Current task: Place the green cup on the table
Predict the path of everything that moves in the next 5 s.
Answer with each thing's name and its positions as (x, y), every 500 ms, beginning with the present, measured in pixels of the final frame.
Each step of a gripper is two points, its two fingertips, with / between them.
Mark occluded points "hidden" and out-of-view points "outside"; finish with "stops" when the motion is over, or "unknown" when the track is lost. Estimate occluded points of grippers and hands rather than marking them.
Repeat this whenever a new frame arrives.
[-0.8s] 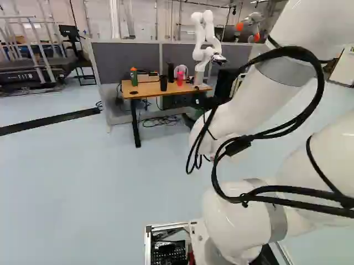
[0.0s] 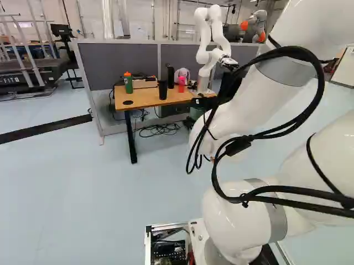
green cup: (199, 116) (198, 116) (198, 115) (195, 107) (192, 99) hidden hidden hidden hidden hidden hidden
robot gripper: (189, 119)/(208, 119) (189, 119)/(208, 118) (189, 118)/(207, 117) (187, 111)/(204, 110) (185, 103)/(201, 102) (183, 99)/(198, 98) (182, 99)/(196, 98) (181, 100)/(195, 99) (181, 104)/(195, 103) (179, 106)/(196, 105) (176, 106)/(199, 105)

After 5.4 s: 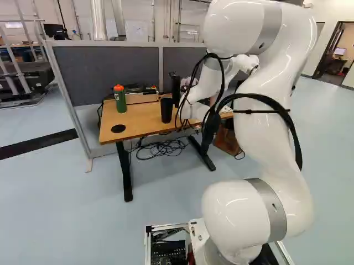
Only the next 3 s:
robot gripper: (176, 105)/(199, 104) (178, 106)/(201, 106) (179, 108)/(202, 108) (179, 109)/(203, 109) (180, 111)/(205, 110) (181, 113)/(208, 113) (181, 116)/(210, 115)

